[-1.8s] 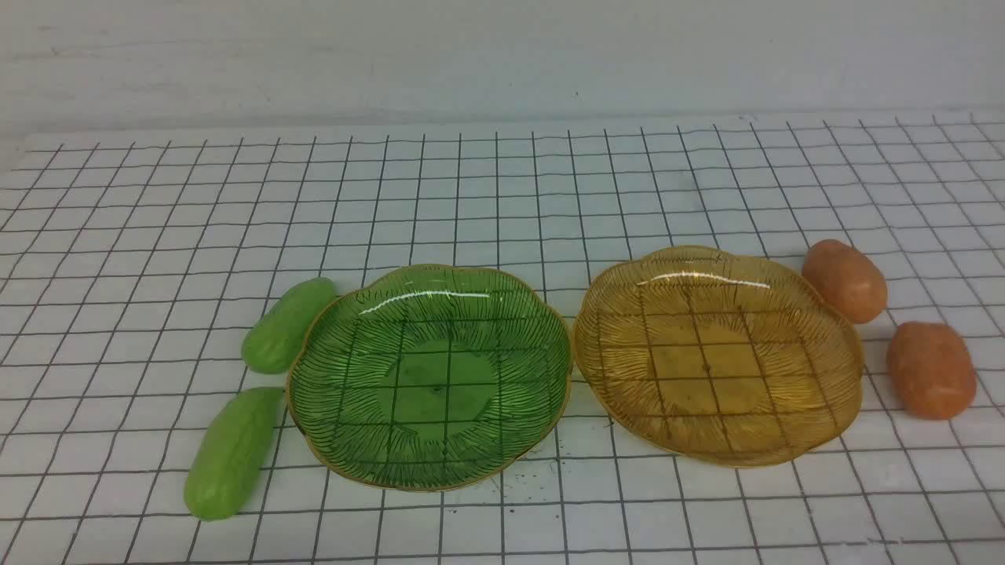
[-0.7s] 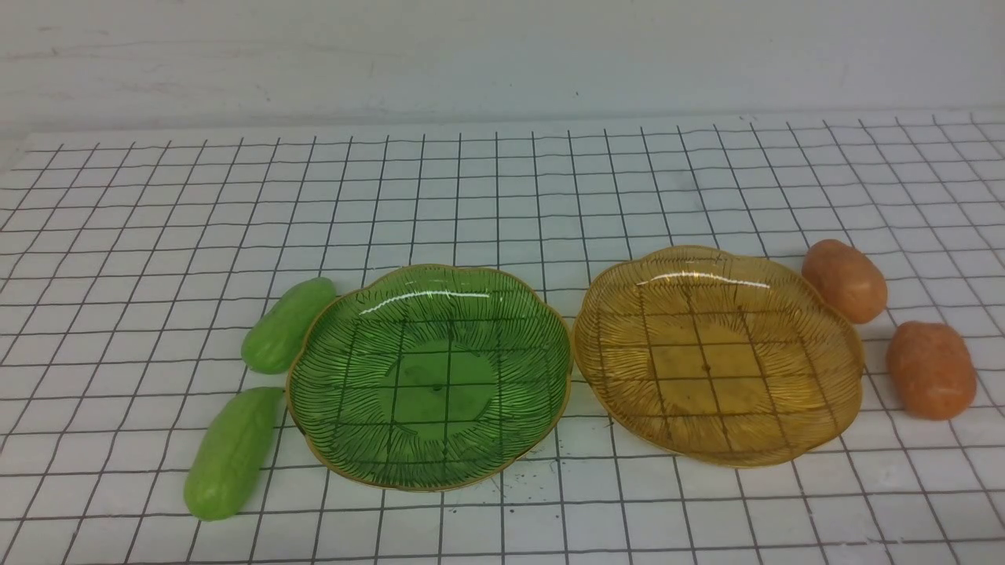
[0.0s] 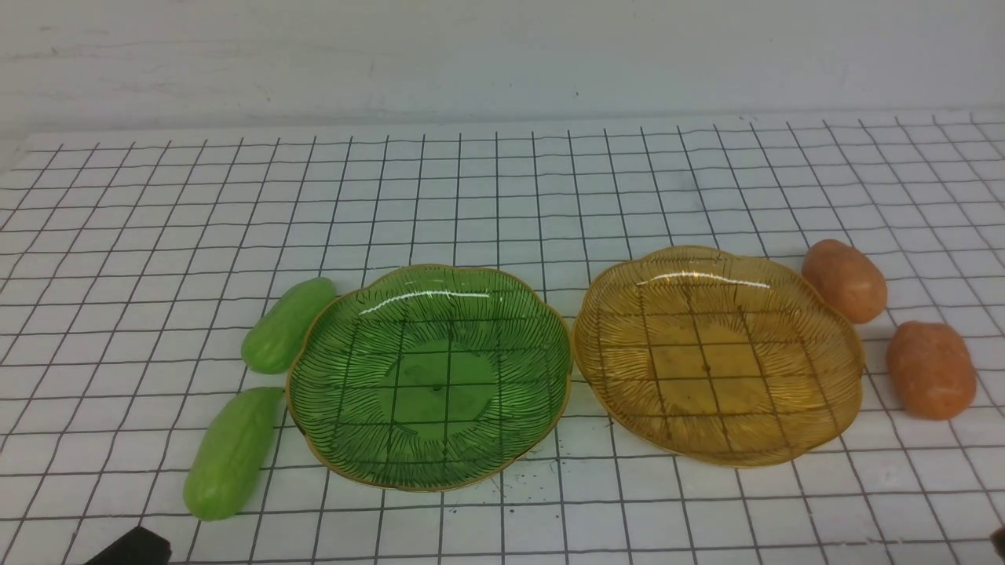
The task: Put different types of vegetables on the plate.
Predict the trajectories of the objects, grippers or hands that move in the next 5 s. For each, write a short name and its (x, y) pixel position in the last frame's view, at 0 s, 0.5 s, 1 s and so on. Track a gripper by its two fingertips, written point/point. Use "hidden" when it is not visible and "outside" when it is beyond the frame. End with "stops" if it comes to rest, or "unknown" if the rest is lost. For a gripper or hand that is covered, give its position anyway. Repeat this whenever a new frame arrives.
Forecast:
brown potato: (931, 370) (931, 370) (931, 370) (933, 371) (923, 369) (868, 356) (812, 342) (768, 366) stops
robot's left gripper: (152, 548)/(152, 548) (136, 488)/(136, 488) outside outside outside stops
robot's right gripper: outside outside outside (947, 338)/outside (900, 384)/(985, 383) (948, 363)/outside (780, 357)/(842, 354) (763, 359)/(847, 346) (841, 235)/(921, 231) (816, 279)/(884, 269) (834, 262)/(887, 253)

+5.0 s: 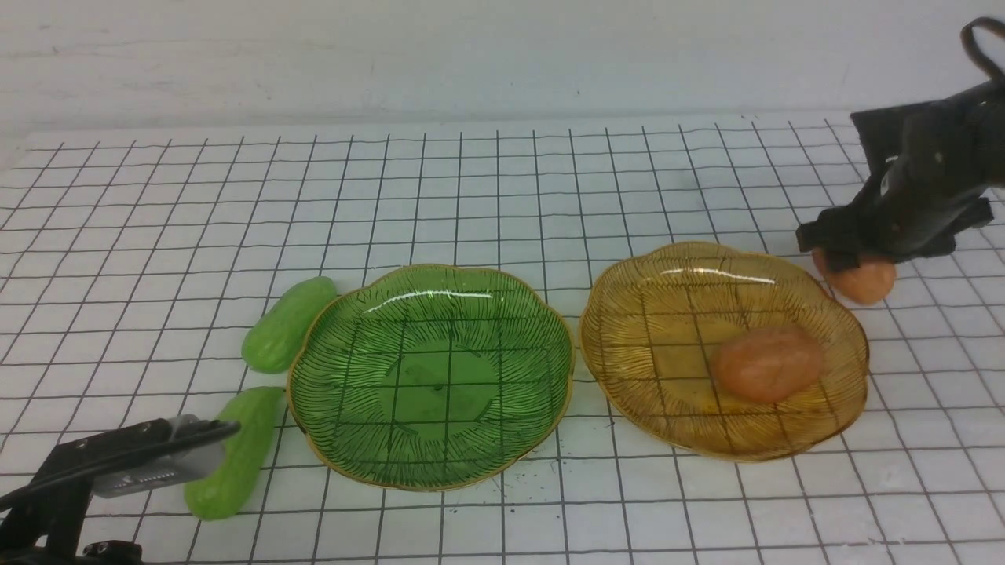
brown potato: (854, 265) (879, 264) (775, 316) (701, 367) (683, 389) (690, 392) stops
green cucumber: (232, 452) (232, 452) (232, 452) (232, 452) (232, 452) (236, 448) (232, 446) (232, 315) (340, 350) (406, 374) (407, 378)
robot's left gripper: outside outside outside (193, 489)/(235, 483) (135, 472)/(197, 463) (201, 463)/(254, 459) (200, 486)/(245, 486) (195, 366)/(245, 359) (390, 363)/(434, 361) (297, 278)/(362, 298) (286, 251)/(297, 252)
robot's right gripper: (834, 262)/(887, 253) (860, 253)/(921, 253) (724, 317)/(775, 308) (715, 351)/(796, 338) (755, 228)/(844, 223) (801, 205)/(878, 196) (800, 316)/(871, 301) stops

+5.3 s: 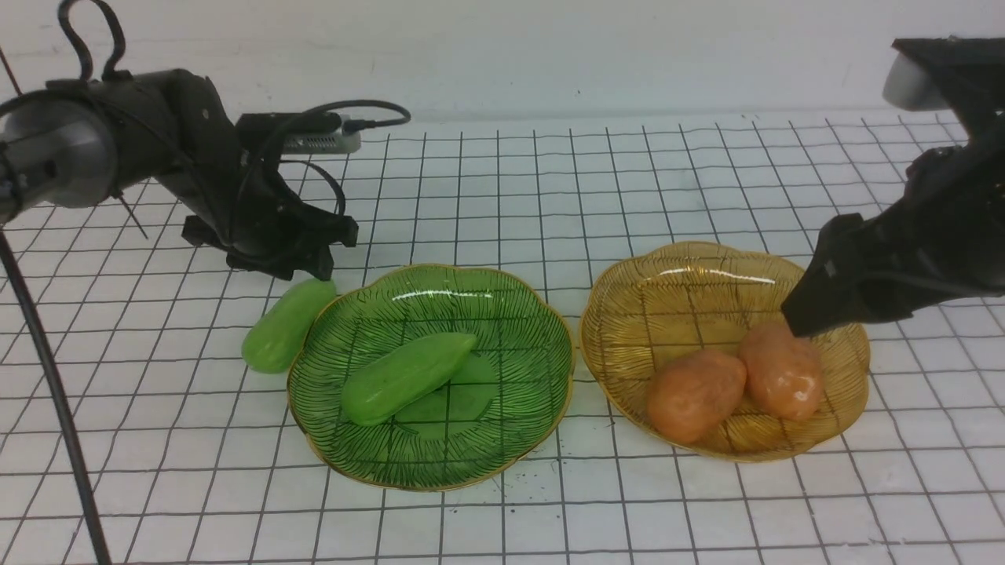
green cucumber: (289, 325) (274, 292) (259, 259) (313, 290) (370, 344) (378, 352) stops
robot's left gripper: (298, 270)/(327, 271) (296, 287)/(348, 288) (281, 278)/(320, 283) (364, 284)/(403, 285) (376, 300)/(437, 306) (393, 252)/(428, 255) (410, 254)/(410, 254) (410, 253)/(410, 253) (394, 252)/(394, 252) (397, 244)/(397, 244) (402, 172)/(402, 172)
robot's right gripper: (798, 318)/(868, 302) (785, 327)/(854, 312) (780, 328)/(848, 314) (778, 329)/(847, 315) (775, 333)/(843, 319) (858, 289)/(893, 280) outside outside (997, 397)/(997, 397) outside outside

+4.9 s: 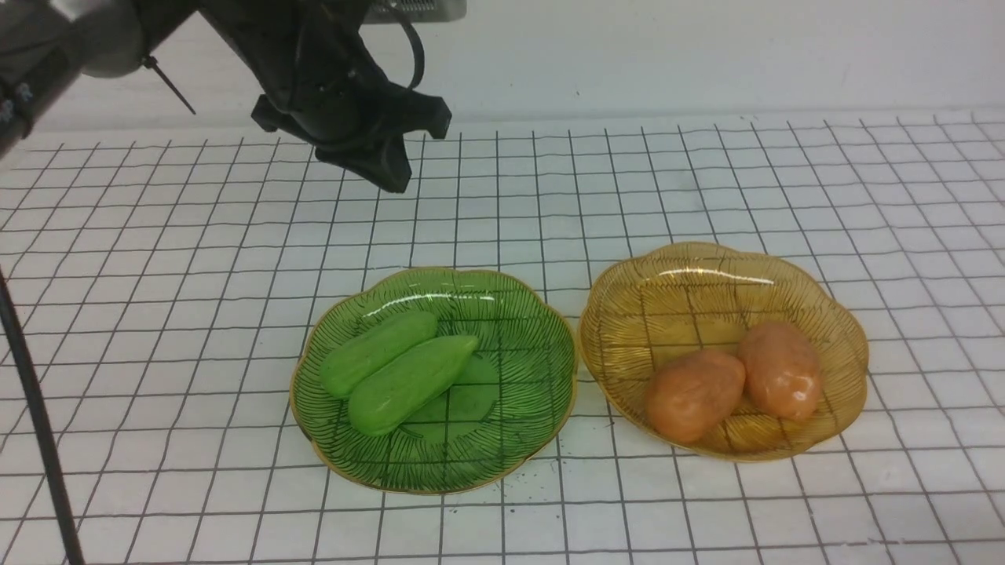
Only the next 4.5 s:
robot's left gripper: (401, 180)/(401, 180) (357, 160)/(357, 160) (100, 417)/(100, 417) outside outside (50, 523)/(50, 523) outside outside stops

